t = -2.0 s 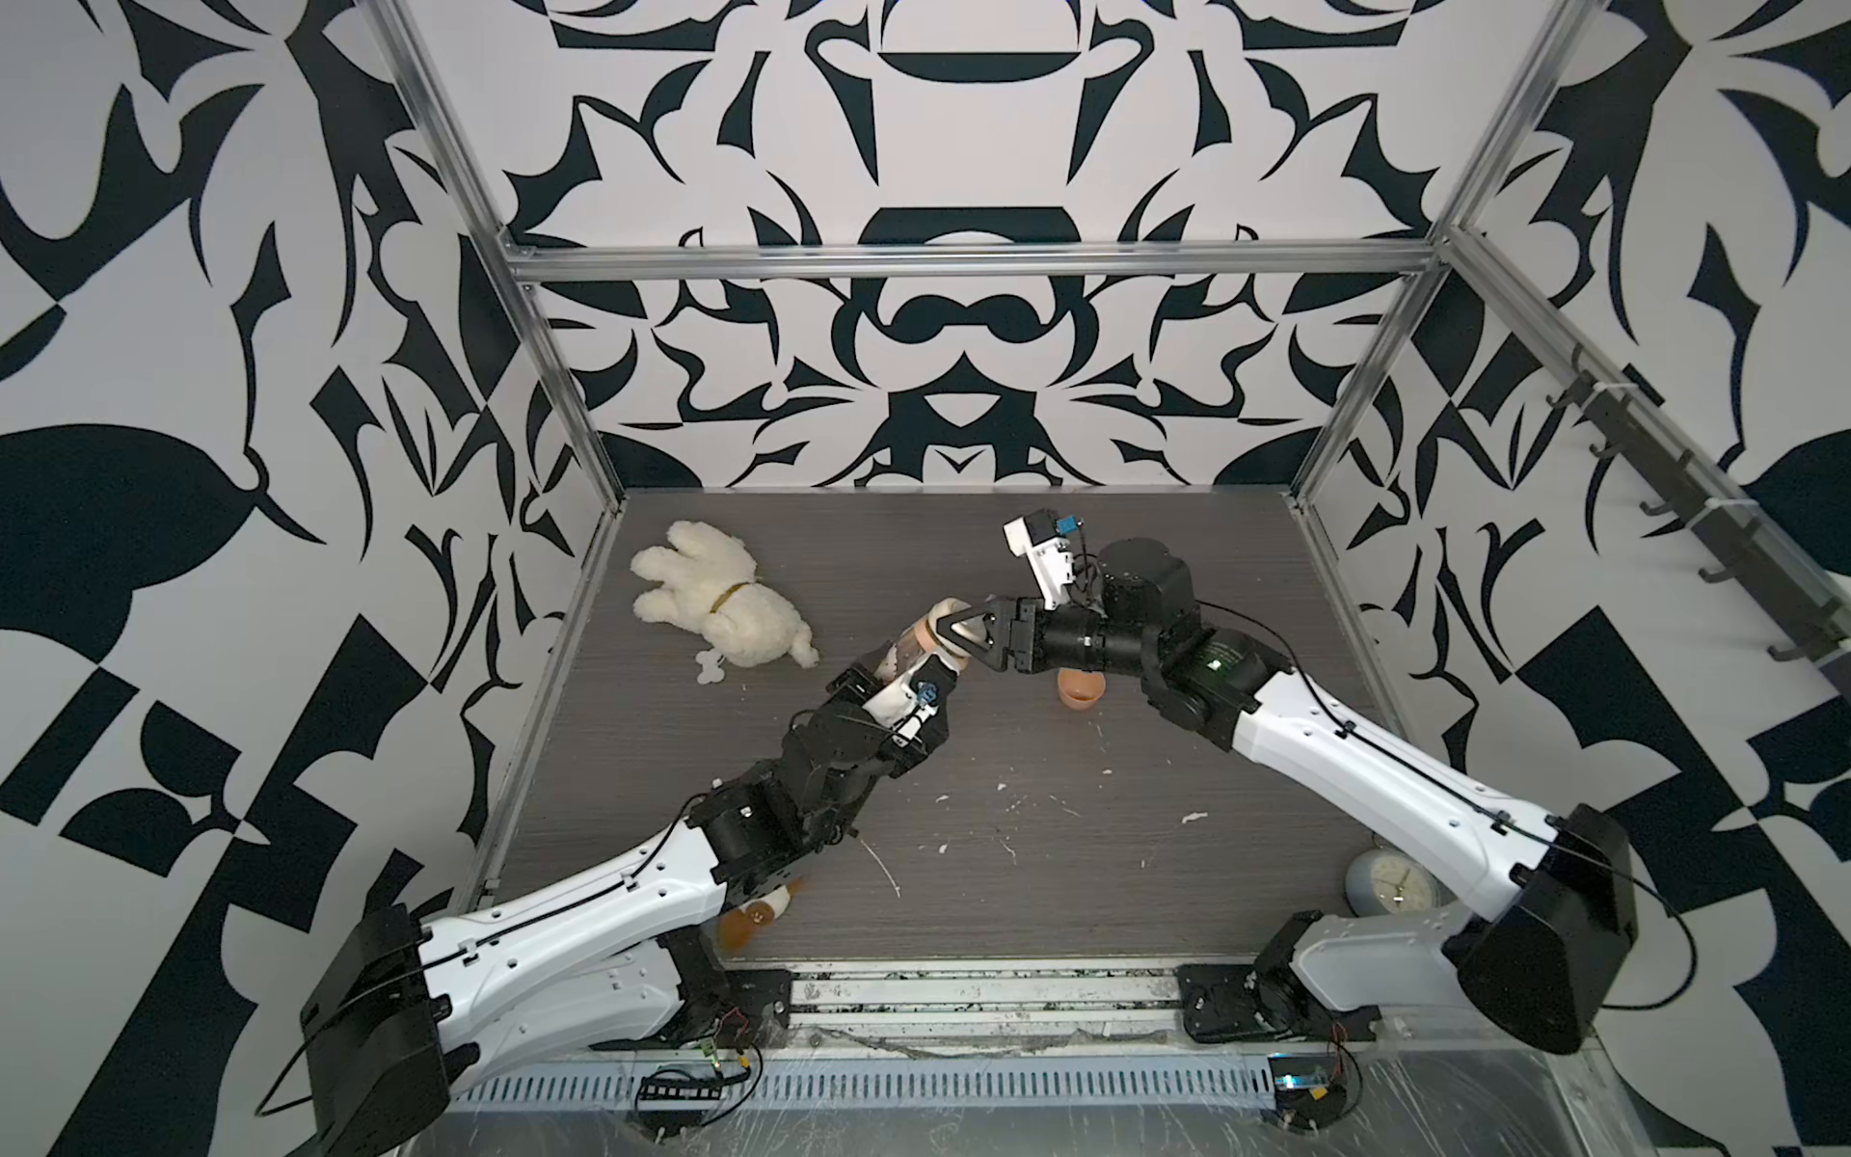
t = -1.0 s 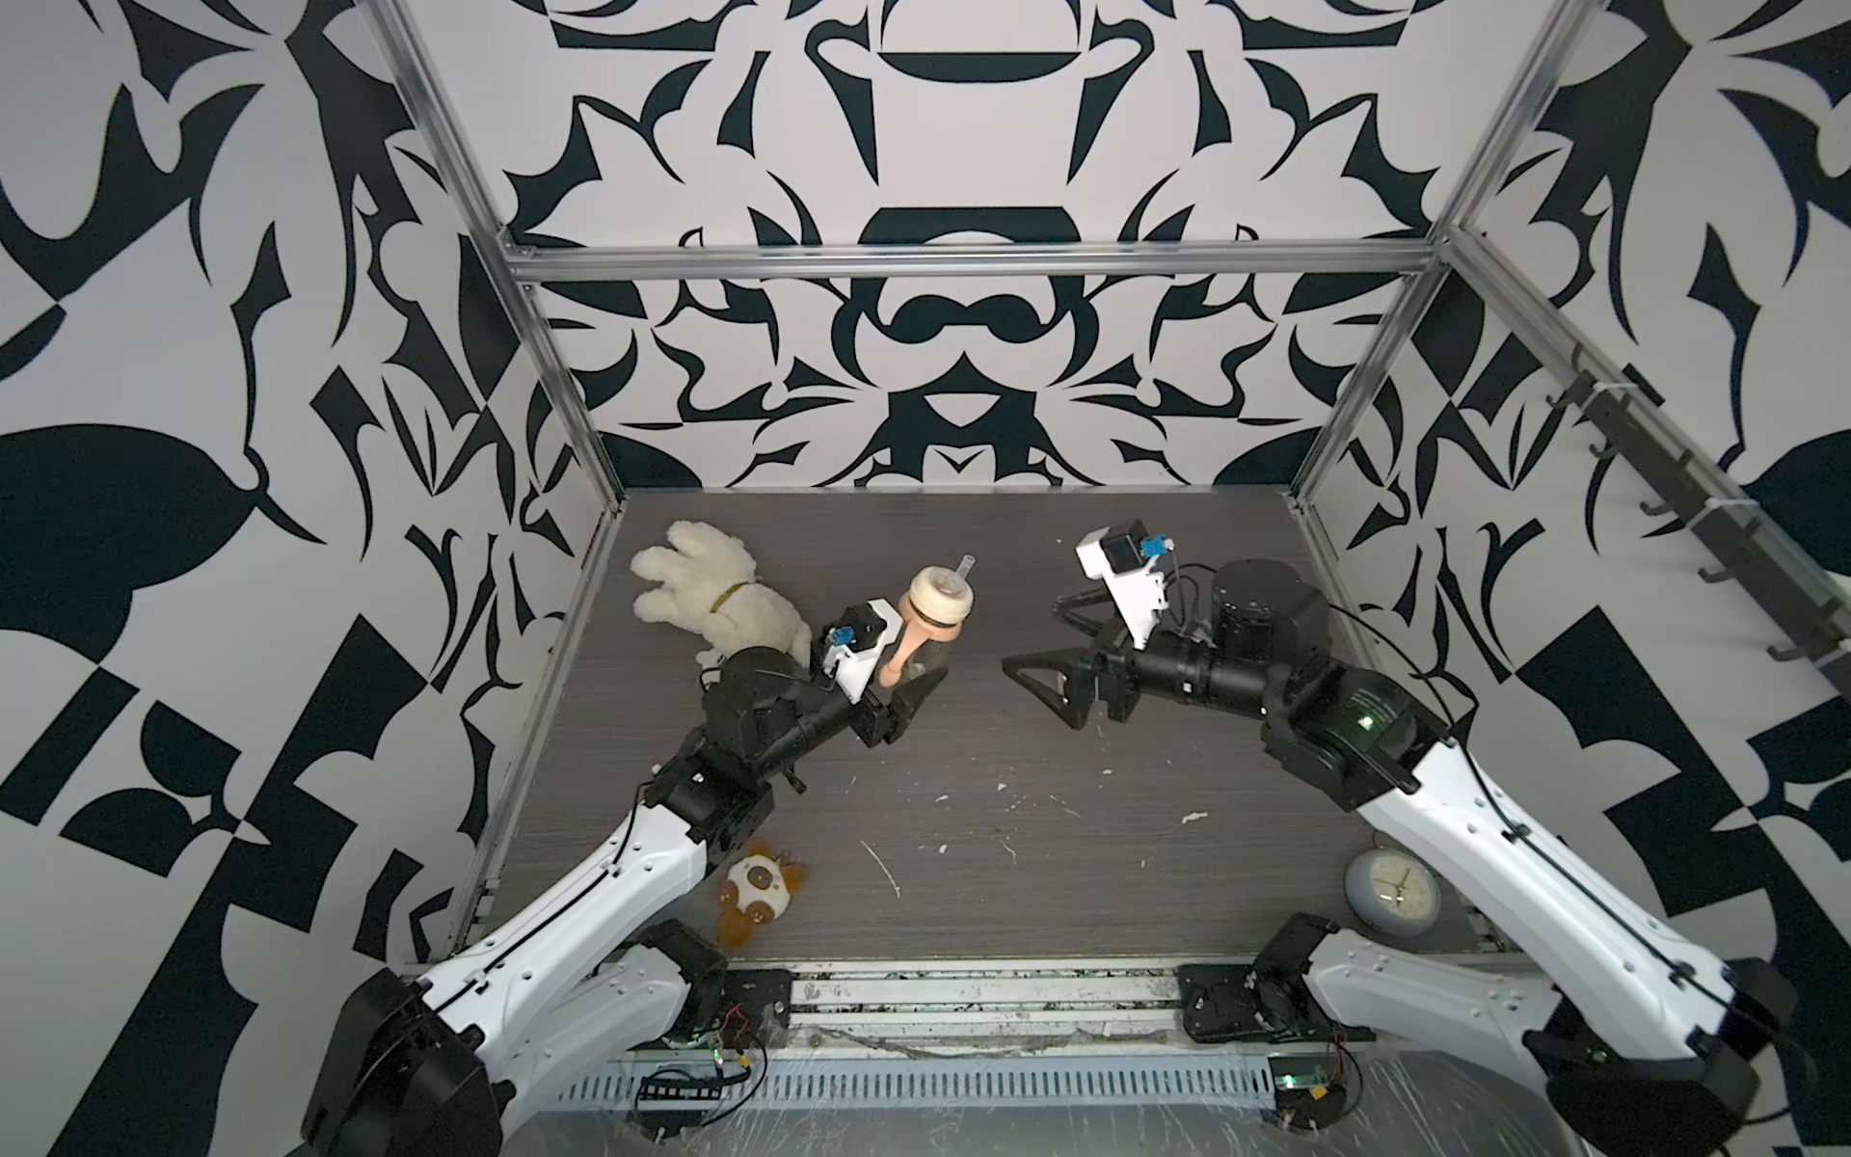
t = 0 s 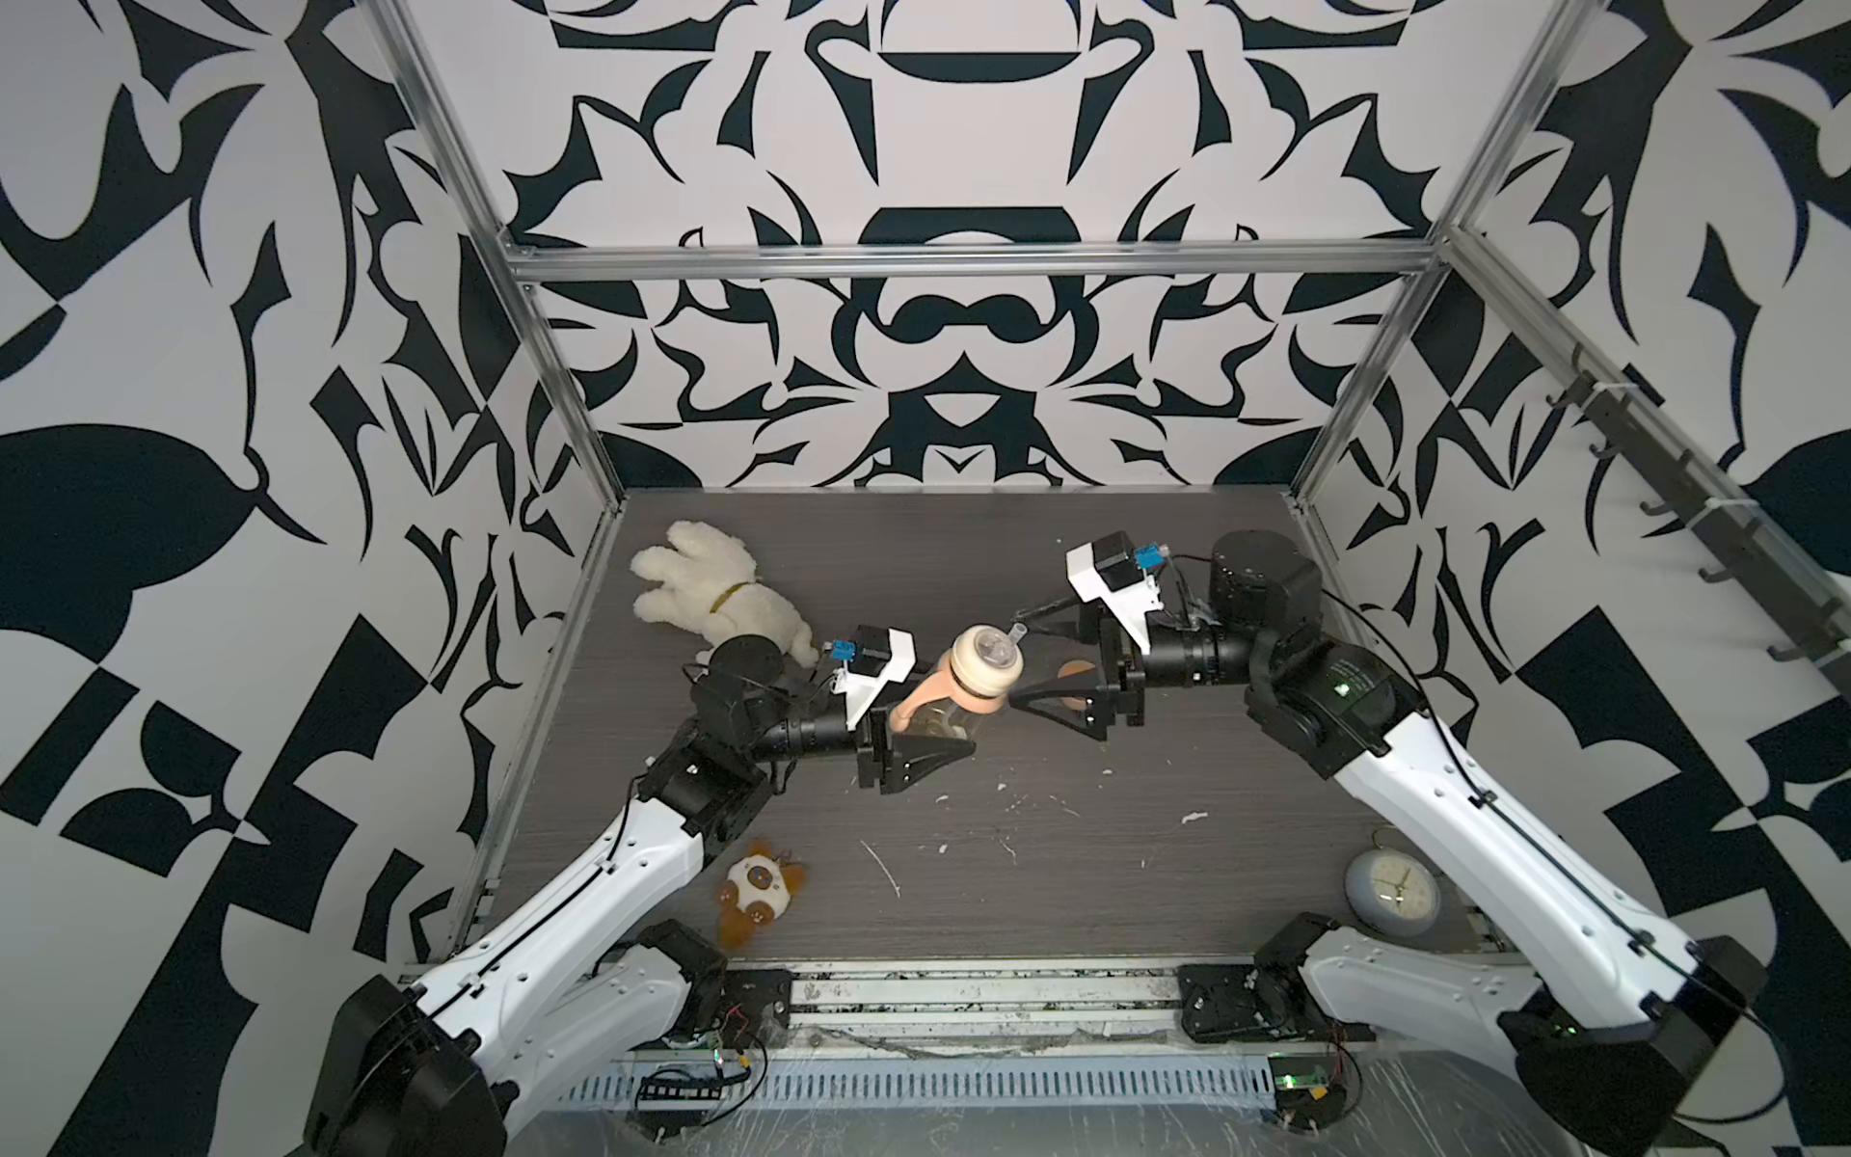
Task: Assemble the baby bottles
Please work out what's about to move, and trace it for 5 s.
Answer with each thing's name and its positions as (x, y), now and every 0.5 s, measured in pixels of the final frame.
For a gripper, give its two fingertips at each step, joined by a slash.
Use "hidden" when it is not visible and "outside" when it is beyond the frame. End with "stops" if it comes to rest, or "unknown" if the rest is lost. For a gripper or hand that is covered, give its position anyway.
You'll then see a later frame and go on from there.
baby bottle with peach handles: (960, 688) (955, 682) (951, 675) (946, 668) (933, 662) (927, 658) (938, 669) (947, 690) (952, 694) (949, 691) (936, 669)
cream collar with nipple: (989, 657) (982, 649) (976, 641) (969, 633) (953, 624) (943, 619) (953, 633) (964, 655) (969, 659) (966, 657) (950, 630)
left gripper: (978, 746)/(943, 697) (976, 738)/(939, 691) (974, 729)/(935, 686) (972, 720)/(931, 680) (959, 706)/(915, 670) (952, 696)/(905, 664) (971, 713)/(927, 677) (982, 743)/(945, 696) (983, 752)/(949, 703) (980, 749)/(946, 700) (966, 718)/(926, 678)
right gripper: (1009, 697)/(1018, 619) (991, 686)/(1003, 615) (973, 674)/(987, 611) (954, 662)/(972, 607) (932, 662)/(964, 606) (915, 670)/(966, 607) (979, 698)/(1019, 615) (967, 708)/(983, 623) (969, 691)/(966, 616) (957, 680)/(963, 622) (935, 653)/(958, 602)

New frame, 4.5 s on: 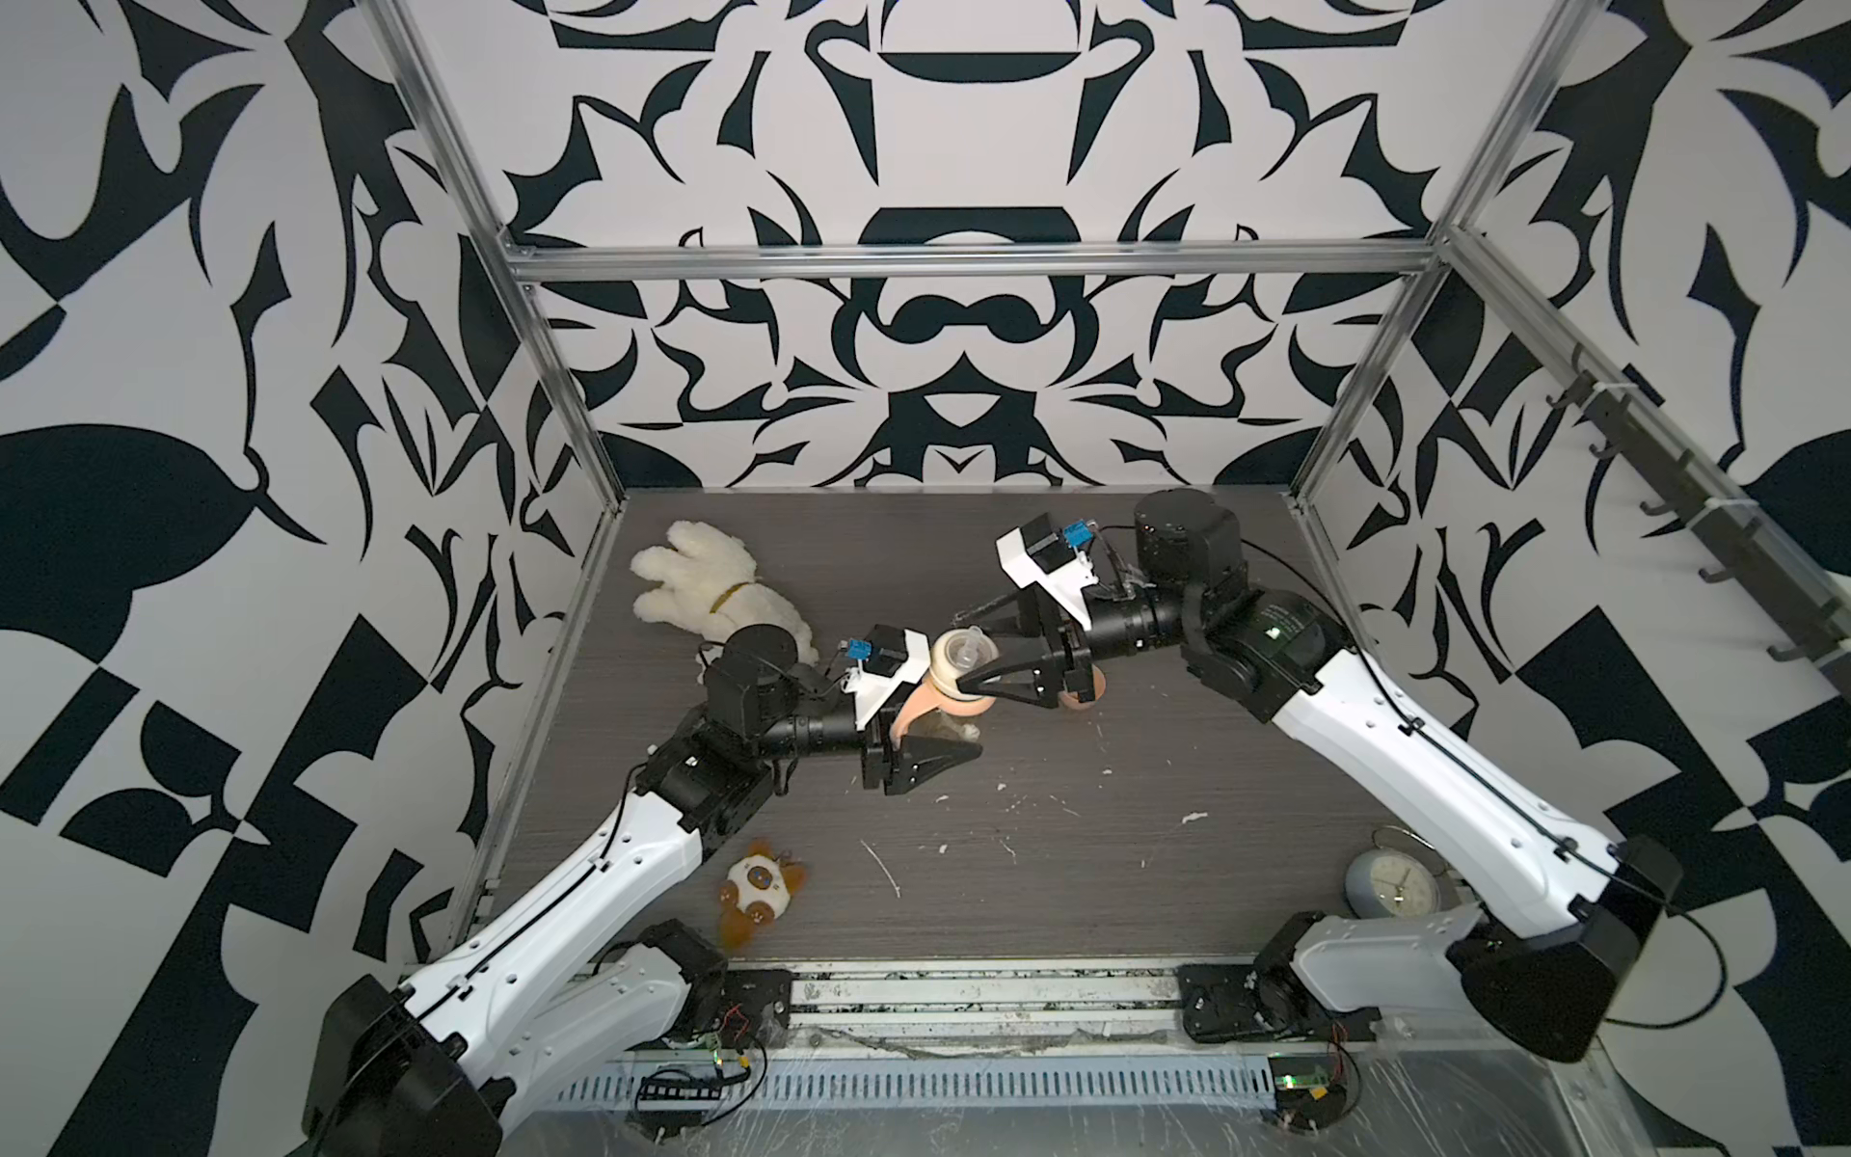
baby bottle with peach handles: (949, 691) (936, 669) (922, 647) (929, 651) (943, 670) (946, 681) (944, 680) (942, 673) (938, 656) (934, 639) (946, 637)
cream collar with nipple: (966, 657) (950, 630) (934, 604) (938, 613) (951, 639) (957, 652) (957, 648) (957, 638) (954, 620) (952, 602) (961, 602)
left gripper: (980, 749)/(946, 700) (966, 718)/(926, 678) (952, 686)/(906, 655) (963, 689)/(916, 660) (975, 726)/(938, 681) (978, 744)/(943, 692) (978, 740)/(943, 691) (976, 729)/(940, 684) (970, 703)/(927, 663) (963, 677)/(914, 642) (978, 677)/(933, 640)
right gripper: (957, 680)/(963, 622) (935, 653)/(958, 602) (913, 627)/(953, 582) (945, 689)/(993, 609) (977, 713)/(992, 621) (972, 701)/(968, 613) (960, 684)/(962, 609) (950, 667)/(961, 606) (944, 644)/(967, 596) (937, 622)/(972, 587) (976, 658)/(1020, 599)

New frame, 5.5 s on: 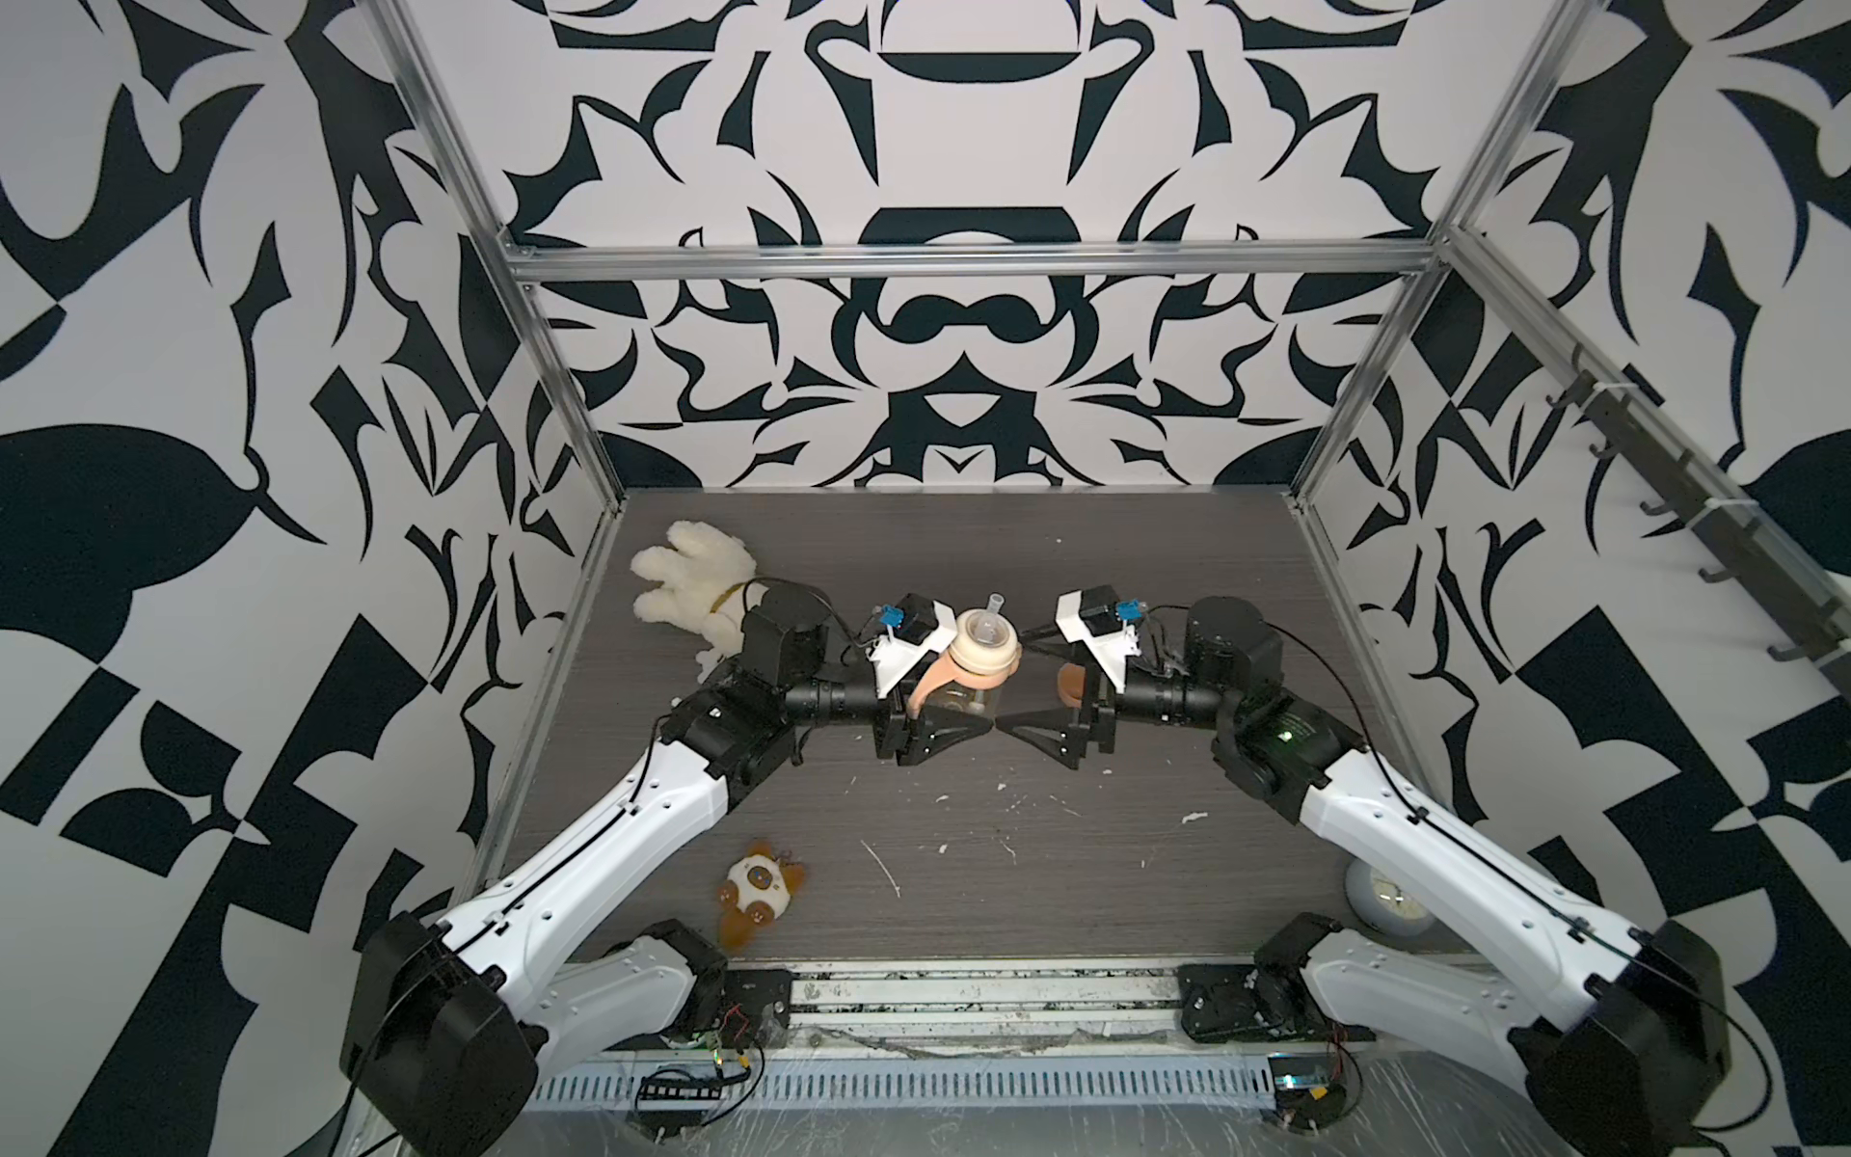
baby bottle with peach handles: (966, 668) (975, 683) (975, 686) (979, 665) (982, 645) (986, 625) (970, 649) (953, 671) stops
cream collar with nipple: (986, 636) (998, 654) (998, 657) (998, 637) (998, 618) (998, 599) (975, 629) (954, 655) stops
left gripper: (992, 723)/(957, 677) (995, 743)/(966, 691) (995, 746)/(966, 694) (974, 719)/(944, 686) (952, 692)/(922, 677) (931, 665)/(899, 668) (923, 659)/(890, 665) (921, 653)/(886, 661) stops
right gripper: (995, 720)/(1021, 639) (998, 732)/(1021, 631) (980, 720)/(1004, 631) (978, 696)/(1002, 624) (975, 672)/(1000, 617) (972, 648)/(998, 610) (953, 670)/(983, 633) (935, 692)/(967, 654) (938, 706)/(972, 667) (954, 715)/(991, 675) (1012, 706)/(1047, 677)

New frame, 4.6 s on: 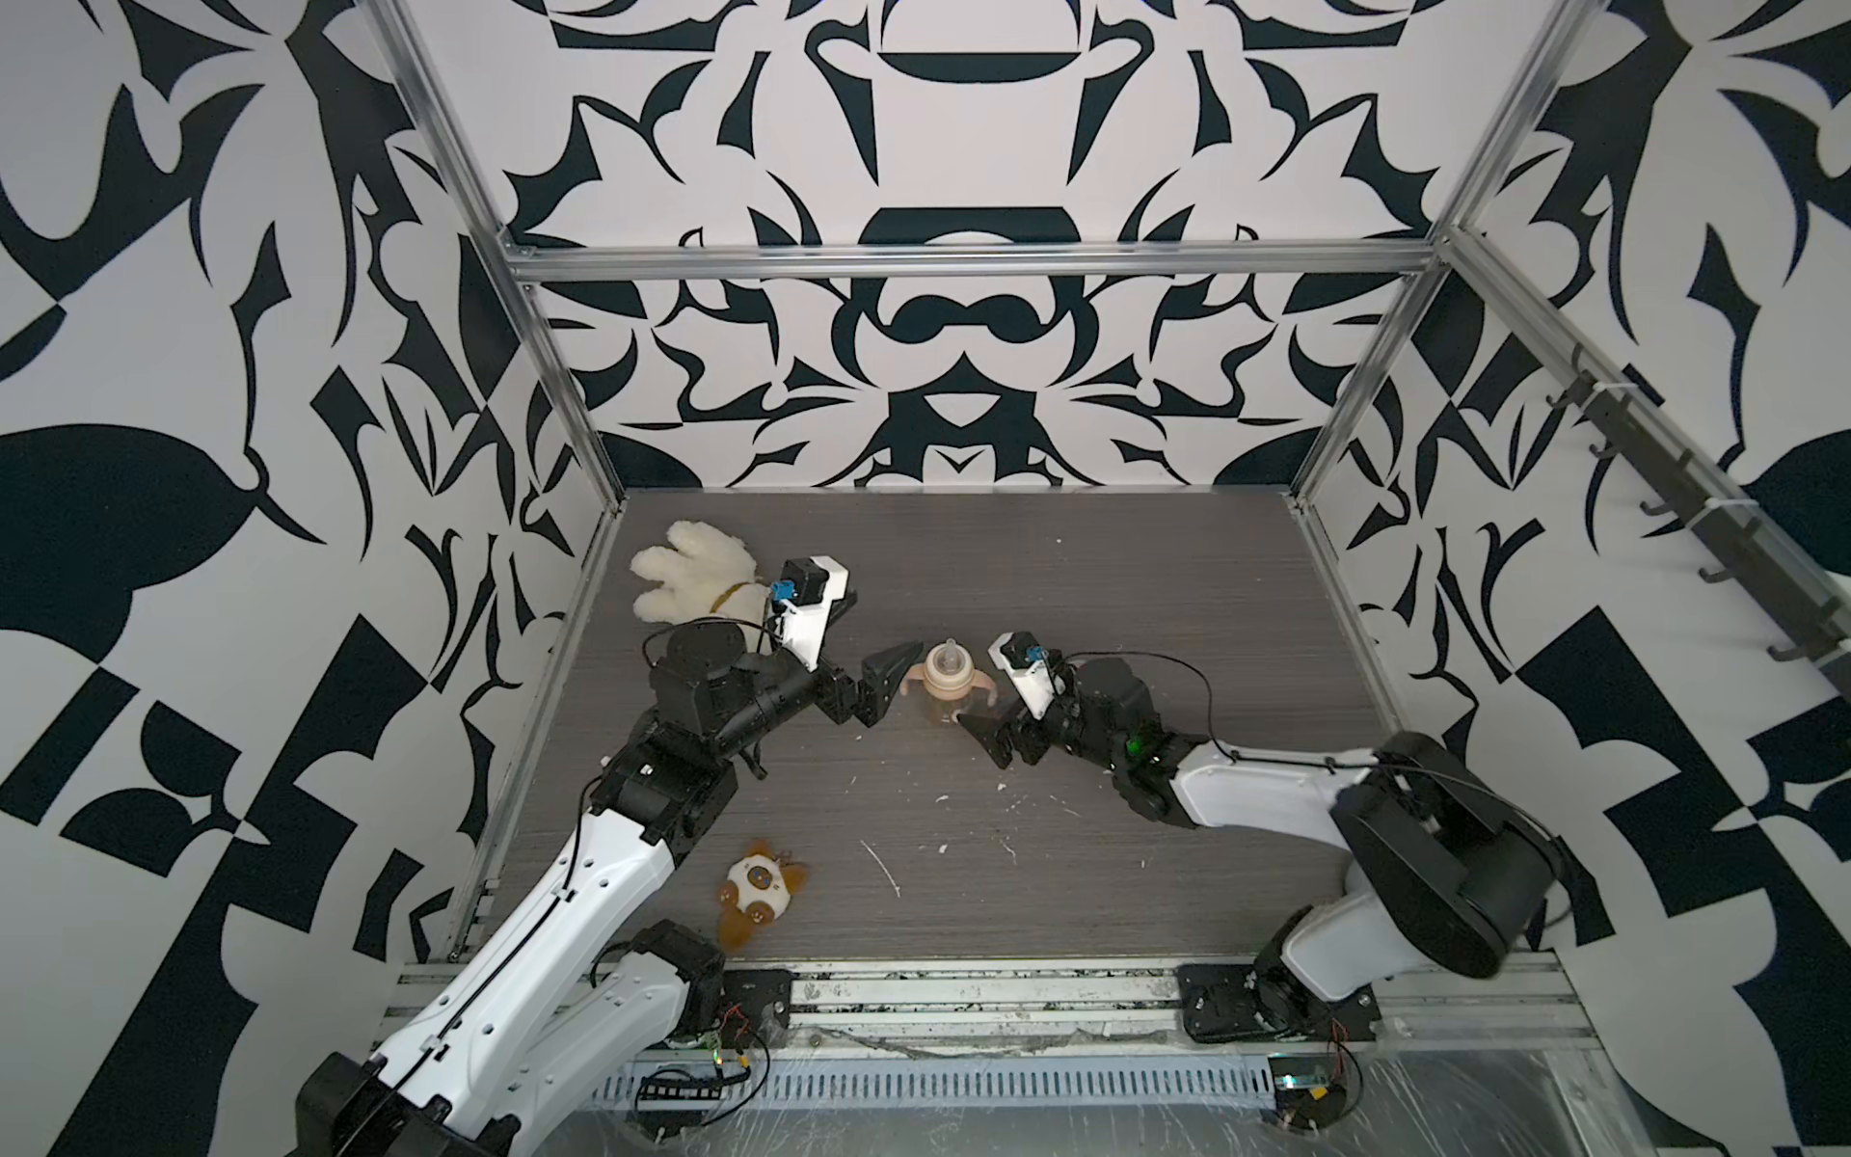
peach dome cap: hidden hidden (1059, 688) (1056, 703) (1085, 707) (1106, 704) (1104, 703) (1102, 703) (1096, 703) (1108, 697) (1120, 697)
right gripper: (957, 717)/(995, 677) (1026, 703)/(1060, 677) (1053, 697)/(1082, 677) (1061, 732)/(1044, 691) (1064, 684)/(1053, 650) (1066, 705)/(1107, 677) (1061, 717)/(1121, 691) (1059, 720)/(1119, 691) (1061, 720)/(1116, 691) (1070, 694)/(1134, 671) (1085, 704)/(1146, 676)

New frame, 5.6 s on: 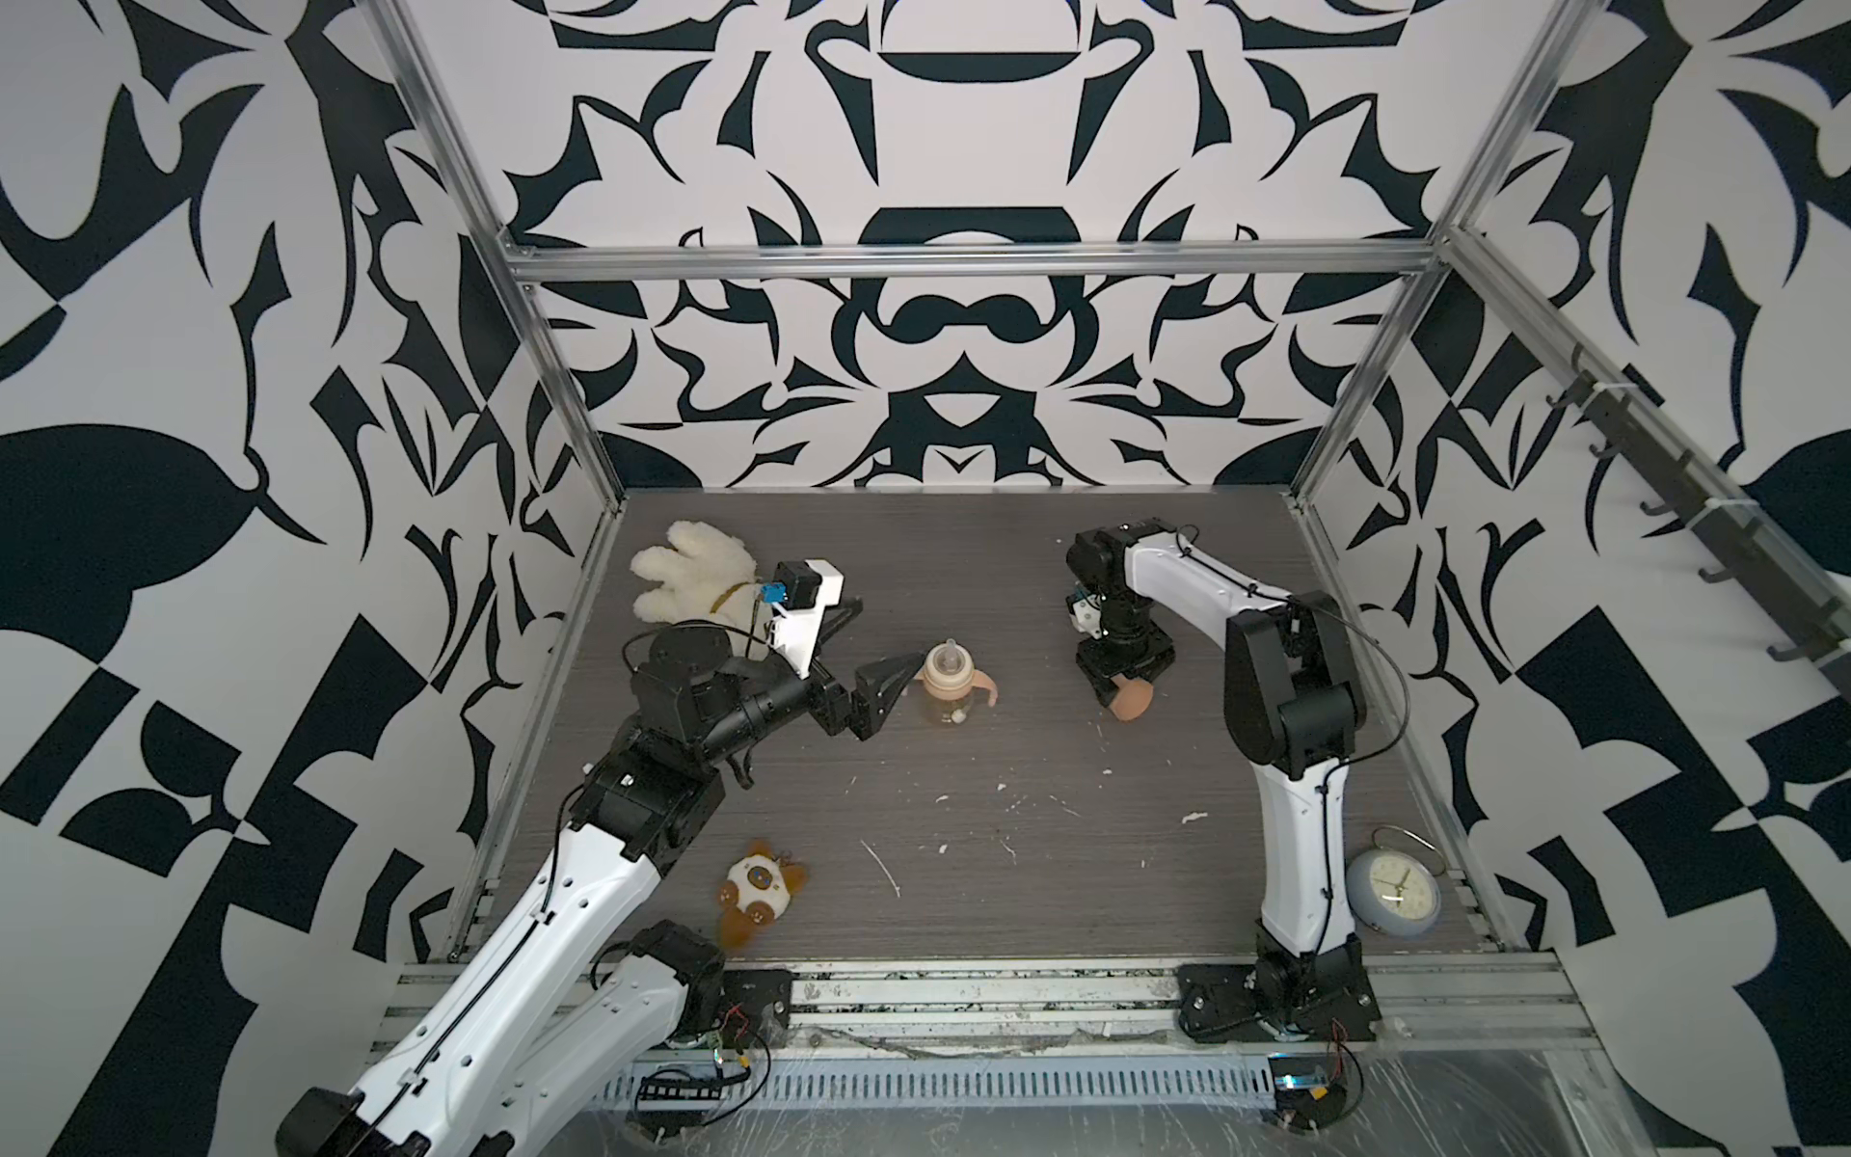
peach dome cap: (1131, 697) (1131, 697) (1121, 663) (1090, 613) (1006, 590) (978, 607) (961, 622) (952, 647) stops
left gripper: (923, 657)/(885, 662) (923, 657)/(885, 662) (927, 657)/(887, 662) (937, 657)/(894, 659) (931, 651)/(891, 654) (931, 645)/(891, 645) (934, 644)/(894, 641) (936, 636)/(898, 632) (943, 621)/(906, 612) (943, 603)/(912, 589) (943, 584)/(917, 567)
right gripper: (1105, 706)/(1154, 680) (1108, 706)/(1151, 680) (1108, 682)/(1132, 653) (1067, 628)/(1096, 605) (983, 602)/(1018, 584) (957, 619)/(992, 599) (943, 636)/(979, 610) (935, 662)/(972, 636) (937, 676)/(975, 647) (937, 685)/(978, 654) (937, 694)/(980, 662)

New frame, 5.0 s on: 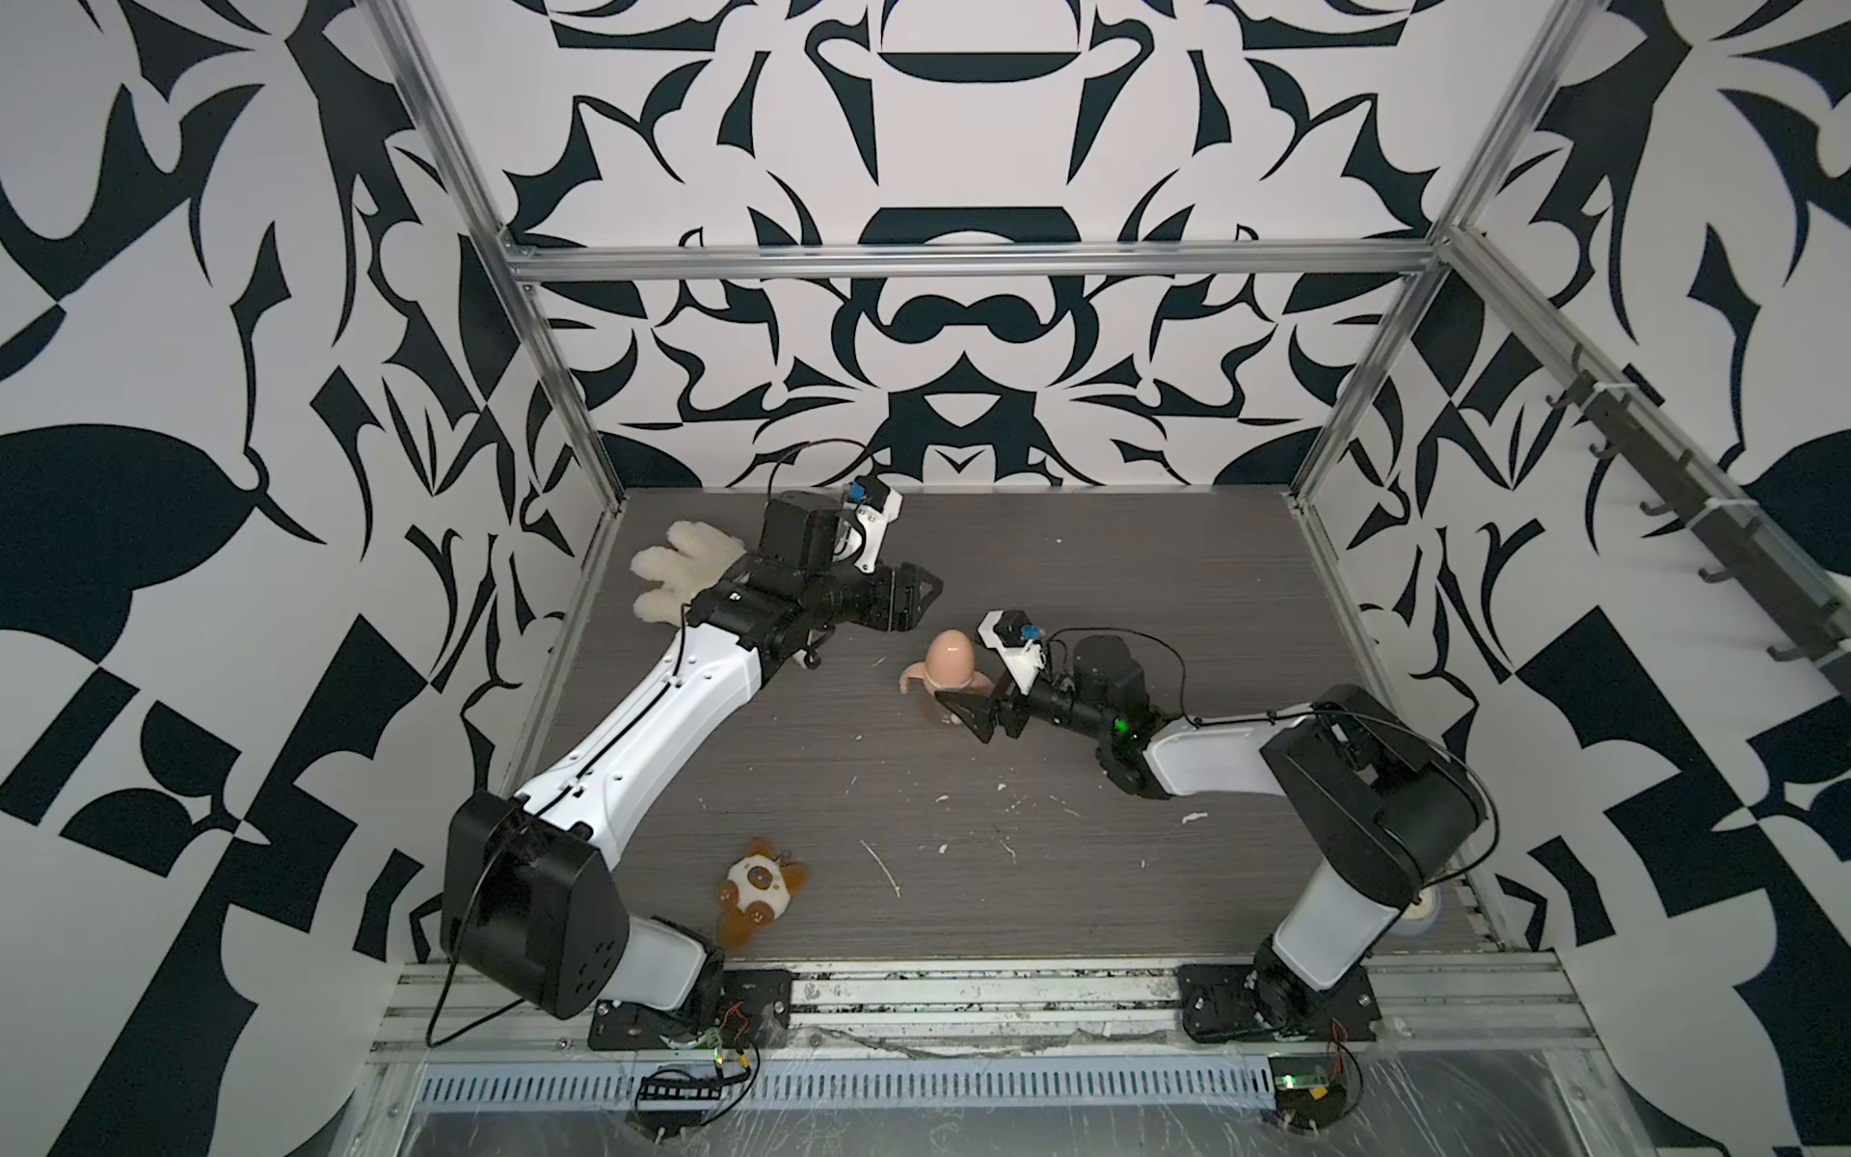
left gripper: (943, 584)/(917, 567) (956, 620)/(922, 607) (968, 652)/(927, 642) (975, 669)/(931, 653) (974, 675)/(928, 660) (970, 677)/(926, 662) (981, 668)/(934, 654) (973, 654)/(925, 650) (896, 656)/(858, 662) (785, 663)/(753, 660) (740, 658)/(712, 654)
right gripper: (937, 694)/(980, 662) (966, 715)/(1006, 696) (989, 732)/(1027, 723) (990, 730)/(1027, 721) (997, 715)/(1033, 709) (1009, 679)/(1046, 683) (1017, 673)/(1052, 680) (1053, 665)/(1086, 673) (1113, 649)/(1142, 659) (1142, 667)/(1169, 672) (1157, 670)/(1183, 673)

